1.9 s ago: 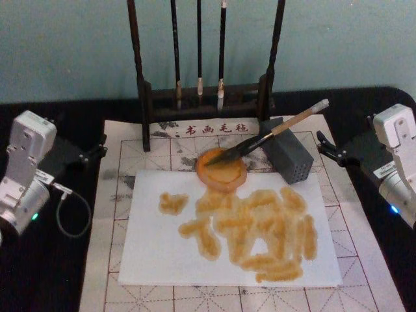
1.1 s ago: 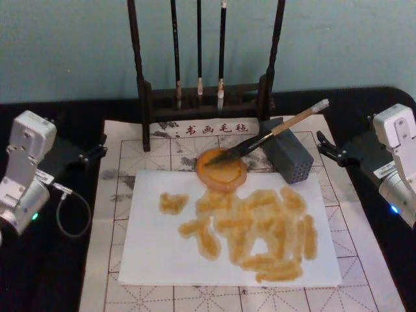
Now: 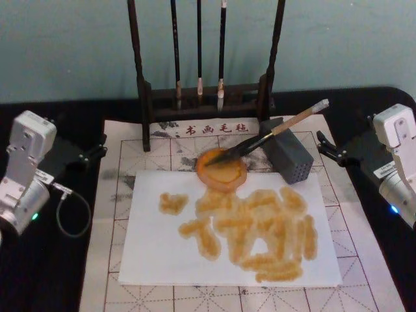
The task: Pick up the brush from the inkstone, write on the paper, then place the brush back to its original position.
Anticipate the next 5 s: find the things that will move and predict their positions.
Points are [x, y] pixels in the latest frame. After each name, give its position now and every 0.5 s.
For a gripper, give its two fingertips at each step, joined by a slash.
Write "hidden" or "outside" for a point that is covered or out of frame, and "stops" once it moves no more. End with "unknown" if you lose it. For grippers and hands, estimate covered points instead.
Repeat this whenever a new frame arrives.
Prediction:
robot's right gripper: [320, 132]/[358, 111] [320, 132]/[358, 111] [319, 131]/[356, 112] [311, 131]/[343, 126] [311, 123]/[333, 135] [305, 112]/[322, 131] [297, 106]/[314, 125] [291, 104]/[309, 122] [288, 103]/[306, 121] [289, 103]/[306, 120] [293, 107]/[302, 116]

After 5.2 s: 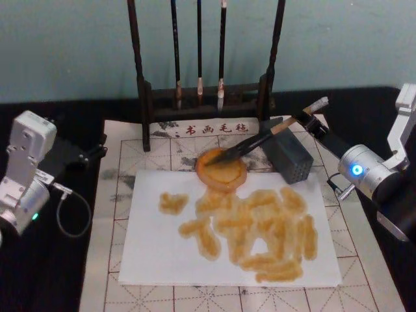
large calligraphy brush: [264, 136] [264, 135] [265, 133] [266, 120] [266, 111] [265, 108] [262, 107] [265, 105] [272, 101] [280, 97] [302, 119]
robot's right gripper: [295, 109]/[301, 115] [296, 111]/[300, 115] [298, 105]/[301, 108] [292, 86]/[297, 89] [286, 72]/[292, 72] [276, 73]/[282, 72] [273, 73]/[280, 72] [277, 69]/[284, 68] [285, 61]/[292, 60] [297, 61]/[304, 59] [317, 85]/[324, 82]

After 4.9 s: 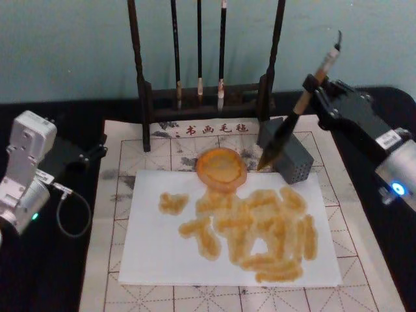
large calligraphy brush: [296, 114] [328, 142] [344, 167] [346, 183] [339, 198] [333, 212] [332, 219] [333, 220] [343, 218] [348, 216] [350, 205]
robot's right gripper: [312, 79]/[319, 76] [339, 109]/[347, 105] [353, 134]/[362, 129] [351, 153]/[359, 147] [342, 172]/[350, 165] [338, 185]/[345, 177] [336, 193]/[342, 184] [336, 195]/[343, 186] [345, 194]/[351, 185] [350, 191]/[357, 182] [355, 180]/[362, 171]

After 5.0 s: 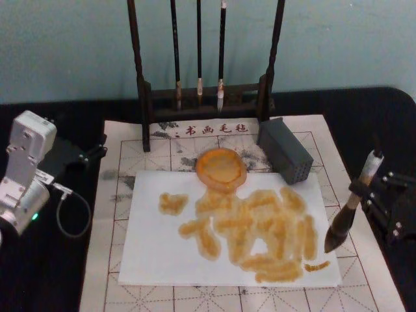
large calligraphy brush: [350, 205] [347, 164] [329, 128] [304, 118] [284, 113] [272, 116] [263, 122] [260, 125] [259, 127] stops
robot's right gripper: [355, 180]/[362, 171] [363, 133]/[370, 127] [350, 90]/[357, 88] [327, 76]/[332, 77] [313, 74]/[316, 78] [300, 84]/[302, 89] [292, 90]/[295, 94] [289, 94]/[292, 99] [286, 97]/[290, 101] [286, 99]/[289, 104] [287, 101]/[291, 106]

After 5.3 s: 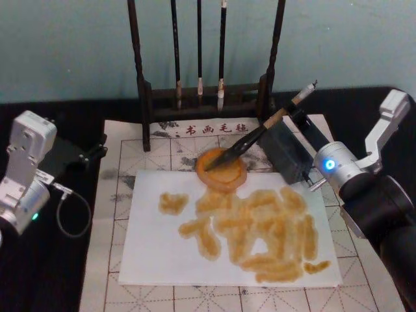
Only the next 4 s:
robot's right gripper: [287, 101]/[290, 106] [283, 96]/[293, 109] [281, 92]/[296, 113] [287, 97]/[302, 120] [301, 116]/[317, 136] [293, 141]/[326, 139] [283, 160]/[321, 144] stops

